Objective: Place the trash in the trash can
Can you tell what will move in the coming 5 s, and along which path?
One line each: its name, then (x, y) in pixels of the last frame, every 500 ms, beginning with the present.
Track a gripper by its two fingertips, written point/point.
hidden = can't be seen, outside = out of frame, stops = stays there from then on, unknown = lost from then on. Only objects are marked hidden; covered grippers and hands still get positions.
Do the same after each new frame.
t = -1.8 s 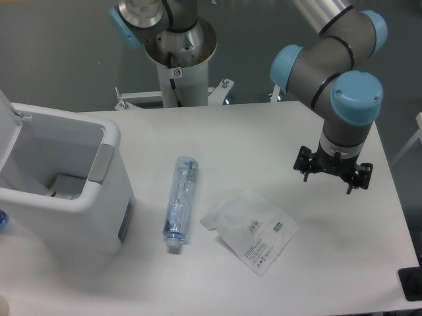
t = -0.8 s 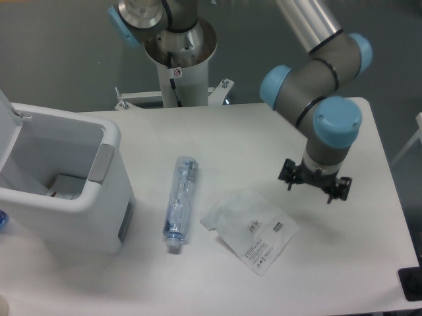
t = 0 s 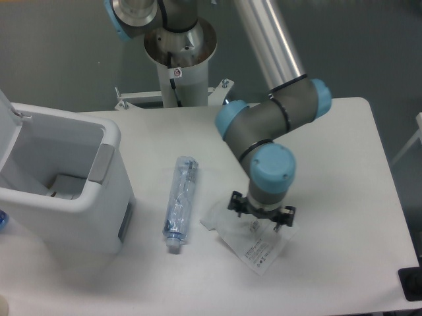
white plastic bag: (251, 230) (251, 230) (251, 230) (258, 232) (263, 234) (251, 247) (219, 242) (154, 221) (81, 183) (31, 147) (32, 149)
gripper: (283, 220)/(248, 212) (254, 220)/(221, 209) (261, 238)/(227, 229) (254, 239)/(254, 239) (255, 240)/(255, 240) (265, 241)/(265, 241) (238, 233)/(238, 233) (178, 206)/(178, 206) (86, 152)/(86, 152) (23, 114)/(23, 114) (32, 113)/(22, 107)

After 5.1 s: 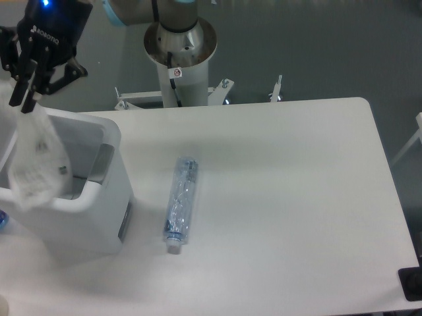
white plastic bag: (34, 151) (52, 167) (62, 176) stops
clear plastic bottle: (181, 203) (181, 203) (181, 203) (181, 203) (181, 203) (181, 203) (181, 203) (181, 203) hidden hidden (181, 221)
gripper: (41, 120)/(17, 107) (90, 131)/(33, 105) (217, 165)/(164, 153) (262, 227)/(217, 218) (254, 238)/(215, 234) (228, 239)/(191, 235) (211, 236)/(176, 231) (205, 246)/(170, 241) (194, 241)/(166, 236) (183, 244)/(179, 244) (186, 260)/(185, 260)

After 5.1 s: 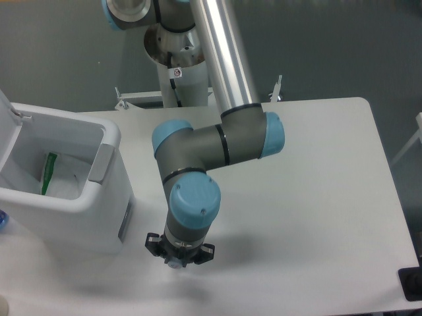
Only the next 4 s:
clear plastic bottle: (181, 221) (183, 228) (170, 224) (132, 195) (58, 164) (31, 153) (48, 159) (51, 162) (48, 163)
gripper: (188, 262)/(187, 262) (189, 268)/(189, 268) (174, 256)/(174, 256) (116, 213)/(116, 213) outside outside (7, 184)/outside (88, 195)/(26, 166) (256, 201)/(204, 188)

